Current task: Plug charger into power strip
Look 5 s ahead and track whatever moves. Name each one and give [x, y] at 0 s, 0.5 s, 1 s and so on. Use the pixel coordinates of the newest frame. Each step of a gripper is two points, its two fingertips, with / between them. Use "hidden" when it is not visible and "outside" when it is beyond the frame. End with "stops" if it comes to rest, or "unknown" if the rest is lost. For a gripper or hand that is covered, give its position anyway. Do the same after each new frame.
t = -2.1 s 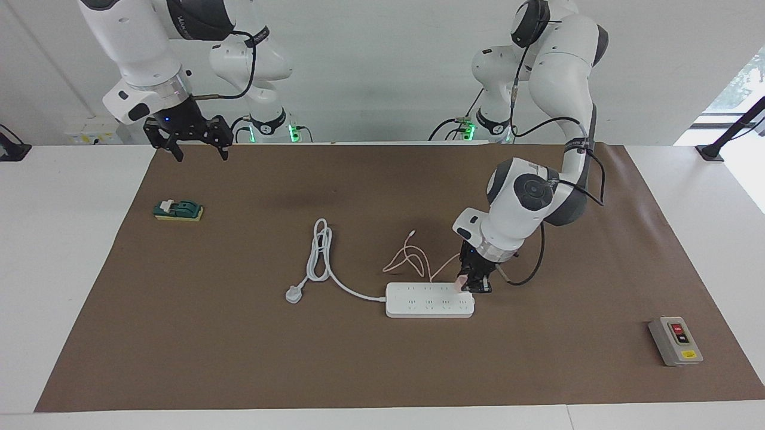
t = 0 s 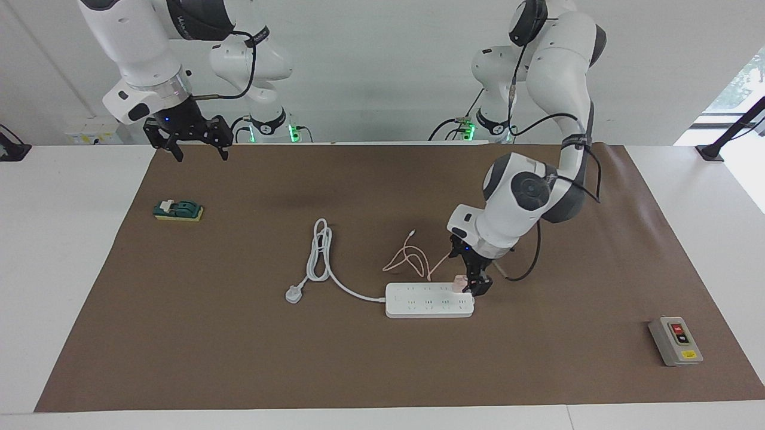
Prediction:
robot's left gripper: [455, 259]/[467, 290] [464, 222]/[487, 253] [519, 197]/[552, 223] [539, 185]/[580, 194] [547, 191]/[584, 189] [554, 181]/[592, 176] [555, 179]/[592, 174] [565, 176]/[601, 170] [573, 176]/[609, 169] [570, 169]/[608, 163] [572, 168]/[610, 163]

